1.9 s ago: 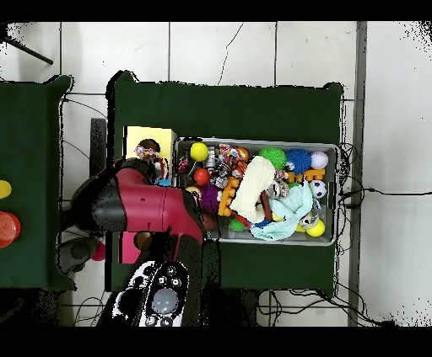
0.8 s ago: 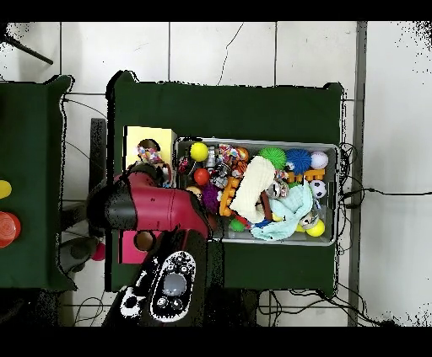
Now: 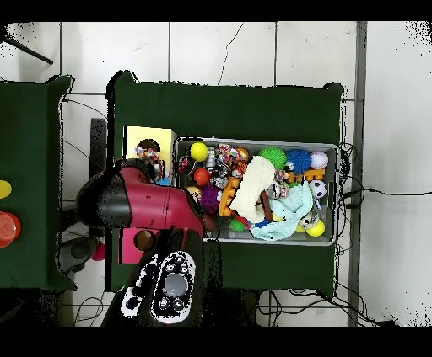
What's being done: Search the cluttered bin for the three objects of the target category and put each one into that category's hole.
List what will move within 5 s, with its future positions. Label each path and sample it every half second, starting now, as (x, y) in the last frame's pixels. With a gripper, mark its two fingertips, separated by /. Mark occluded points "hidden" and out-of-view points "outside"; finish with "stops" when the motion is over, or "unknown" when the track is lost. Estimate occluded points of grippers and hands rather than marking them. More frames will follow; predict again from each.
multicolored patterned cloth: (150, 162) (148, 162) (148, 161) (149, 162) (149, 164) (150, 163) (151, 159) (151, 157) (151, 157) (149, 164) (144, 178)
gripper: (151, 156)/(151, 156) (145, 152)/(145, 152) (143, 155)/(143, 155) (145, 158)/(145, 158) (149, 161)/(149, 161) (152, 159)/(152, 159) (160, 144)/(160, 144) (165, 141)/(165, 141) (165, 141)/(165, 141) (163, 144)/(163, 144) (150, 165)/(150, 165)

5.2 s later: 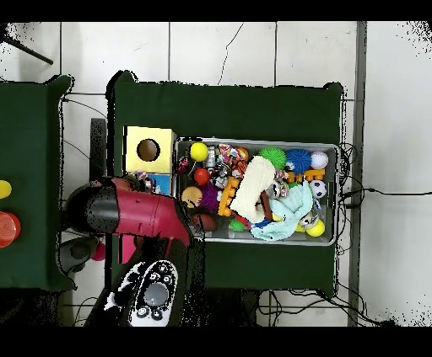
gripper: (142, 178)/(142, 178) (141, 179)/(141, 179) (144, 173)/(144, 173) (146, 171)/(146, 171) (142, 176)/(142, 176) (139, 178)/(139, 178) (141, 180)/(141, 180) (144, 183)/(144, 183) (149, 185)/(149, 185) (153, 189)/(153, 189) (155, 193)/(155, 193)

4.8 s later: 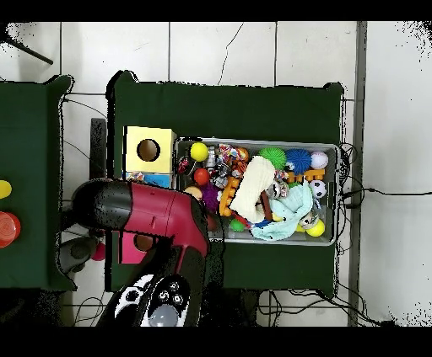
gripper: (154, 191)/(154, 191) (150, 197)/(150, 197) (139, 199)/(139, 199) (137, 200)/(137, 200) (141, 185)/(141, 185) (146, 184)/(146, 184) (146, 189)/(146, 189) (143, 198)/(143, 198) (140, 202)/(140, 202) (130, 204)/(145, 206) (130, 202)/(145, 204)

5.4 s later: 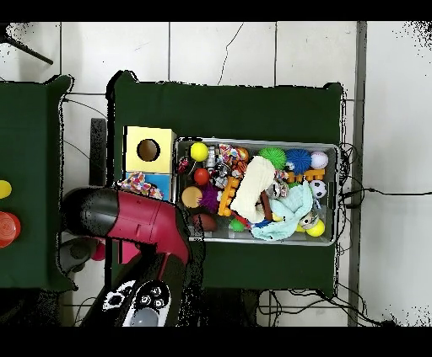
gripper: (132, 201)/(147, 202) (137, 192)/(151, 193) (139, 189)/(153, 191) (141, 188)/(156, 190) (146, 183)/(160, 185) (153, 182)/(156, 183) (155, 183)/(155, 183) (152, 183)/(158, 184) (148, 183)/(162, 185) stops

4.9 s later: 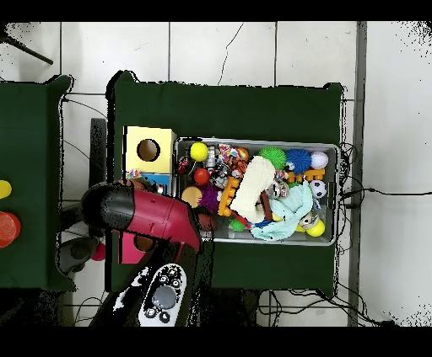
gripper: (147, 184)/(161, 186) (147, 184)/(160, 186) (154, 185)/(154, 185) (155, 187)/(155, 187) (149, 190)/(149, 190) (136, 197)/(136, 197) (135, 178)/(135, 178) (135, 166)/(147, 167) (132, 169)/(148, 170) (135, 195)/(149, 195) (142, 203)/(156, 203)

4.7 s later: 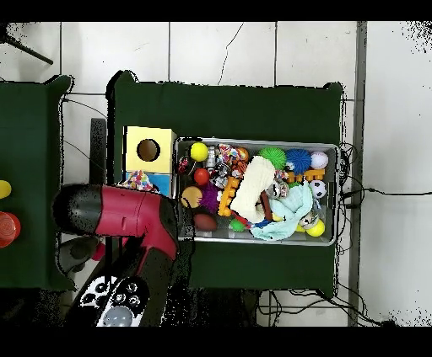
gripper: (137, 200)/(152, 200) (142, 203)/(156, 203) (132, 200)/(147, 202) (129, 198)/(144, 201) (132, 191)/(146, 195) (134, 192)/(149, 195) (133, 203)/(147, 207) (130, 205)/(143, 209) (131, 205)/(145, 208) (134, 192)/(148, 195) (142, 188)/(142, 188)

